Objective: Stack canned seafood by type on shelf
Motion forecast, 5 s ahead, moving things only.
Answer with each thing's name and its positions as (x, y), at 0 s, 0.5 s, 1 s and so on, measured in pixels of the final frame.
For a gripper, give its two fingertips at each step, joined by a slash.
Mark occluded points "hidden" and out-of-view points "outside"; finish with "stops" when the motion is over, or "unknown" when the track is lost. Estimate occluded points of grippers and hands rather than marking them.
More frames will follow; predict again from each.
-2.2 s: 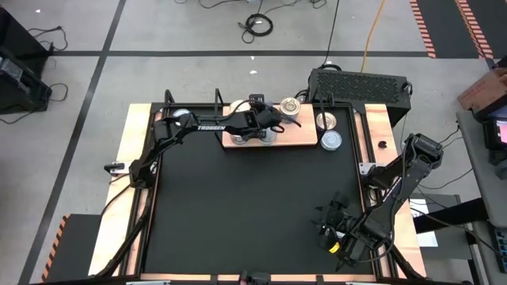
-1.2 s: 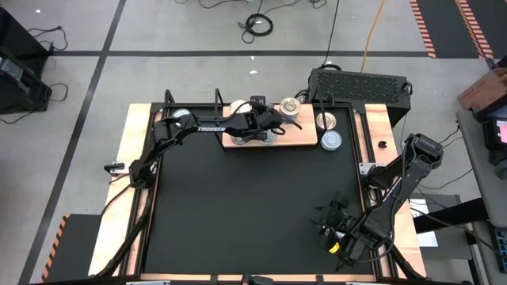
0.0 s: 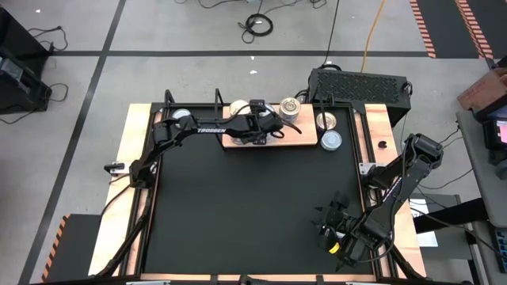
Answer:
left gripper: (267, 101)/(268, 127) (268, 99)/(269, 125) (265, 98)/(268, 124) (251, 97)/(254, 123) (234, 97)/(237, 123) (215, 99)/(218, 124) (189, 109)/(197, 132) (182, 109)/(191, 131) (180, 108)/(189, 129) stops

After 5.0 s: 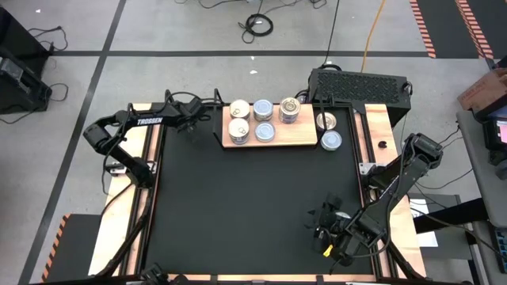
light blue can: hidden hidden hidden hidden hidden (252, 156) (259, 141) (264, 128) stops
left gripper: (179, 109)/(186, 127) (177, 110)/(184, 129) (175, 111)/(183, 131) (197, 121)/(201, 142) (225, 134)/(225, 154) (253, 146)/(250, 167) (261, 131)/(259, 152) (267, 119)/(266, 139) (267, 118)/(266, 142) (263, 125)/(262, 152) (241, 152)/(240, 174)
right gripper: (307, 211)/(304, 225) (307, 212)/(304, 226) (307, 214)/(304, 227) (307, 213)/(304, 227) (307, 213)/(303, 226) (307, 212)/(303, 226) (307, 212)/(303, 226) (307, 211)/(303, 225) (307, 211)/(303, 225) (307, 209)/(304, 223) (311, 200)/(308, 214)

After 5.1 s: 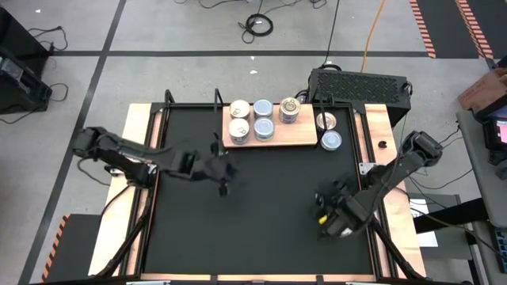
left gripper: (237, 158)/(236, 179) (243, 180)/(242, 189) (247, 190)/(246, 200) (271, 205)/(269, 215) (306, 218)/(302, 227) (326, 220)/(322, 231) (331, 215)/(327, 228) (334, 214)/(330, 223) stops
right gripper: (311, 199)/(309, 212) (315, 182)/(314, 194) (325, 193)/(322, 206) (341, 209)/(335, 226) (349, 216)/(341, 235) (348, 218)/(339, 237) stops

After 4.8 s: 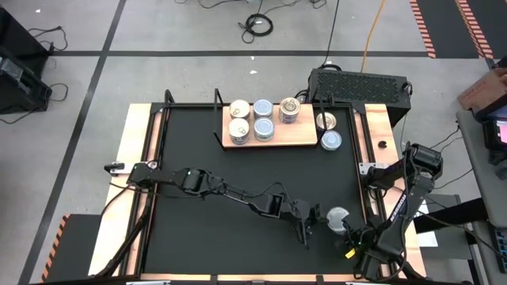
light blue can: (338, 219) (338, 218) (329, 192) (312, 150) hidden hidden hidden hidden hidden hidden (263, 105)
left gripper: (332, 211)/(329, 222) (331, 211)/(329, 221) (323, 186)/(321, 196) (304, 138)/(303, 150) (288, 118)/(287, 134) (272, 98)/(272, 118) (269, 94)/(269, 115) (268, 94)/(268, 115) (267, 93)/(268, 119) (263, 95)/(264, 122) (245, 109)/(245, 132)
right gripper: (345, 219)/(336, 238) (347, 219)/(338, 237) (349, 217)/(340, 235) (348, 217)/(339, 235) (346, 215)/(337, 232) (344, 213)/(335, 229) (344, 212)/(335, 228) (344, 212)/(335, 228) (344, 212)/(335, 228) (343, 212)/(335, 228) (337, 211)/(329, 227)

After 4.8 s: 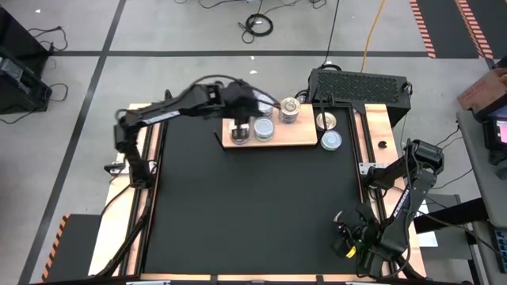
left gripper: (253, 94)/(253, 122) (233, 132)/(232, 148) (230, 159)/(229, 168) (237, 178)/(236, 185) (245, 185)/(244, 192) (247, 185)/(247, 191) stops
right gripper: (342, 212)/(334, 228) (328, 210)/(323, 225) (310, 195)/(306, 209) (287, 172)/(285, 184) (279, 164)/(277, 177) (300, 175)/(298, 189) (321, 175)/(319, 189) (329, 160)/(324, 172) (333, 147)/(325, 158) (330, 153)/(322, 164) (318, 179)/(315, 192)

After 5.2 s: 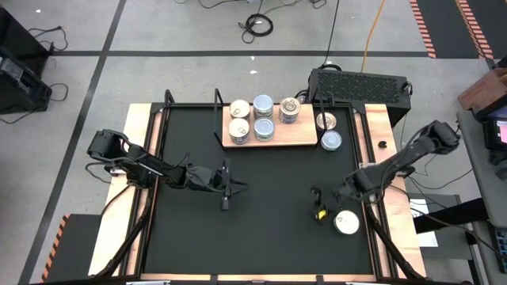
silver pull-tab can: (345, 222) hidden (345, 222) (345, 222) (337, 220) (316, 213) (306, 212) (305, 212) (305, 211) (306, 211) (302, 205)
left gripper: (250, 184)/(249, 189) (258, 205)/(256, 211) (300, 222)/(298, 230) (316, 230)/(308, 241) (315, 218)/(307, 233) (311, 207)/(302, 228) (307, 204)/(298, 225) (306, 203)/(297, 224) (305, 203)/(297, 221) (304, 202)/(298, 219) (301, 197)/(295, 215)
right gripper: (314, 190)/(312, 203) (315, 217)/(311, 229) (345, 218)/(337, 231) (349, 213)/(338, 230) (338, 211)/(329, 227) (317, 205)/(309, 222) (307, 204)/(299, 221) (309, 205)/(301, 221) (313, 205)/(308, 223) stops

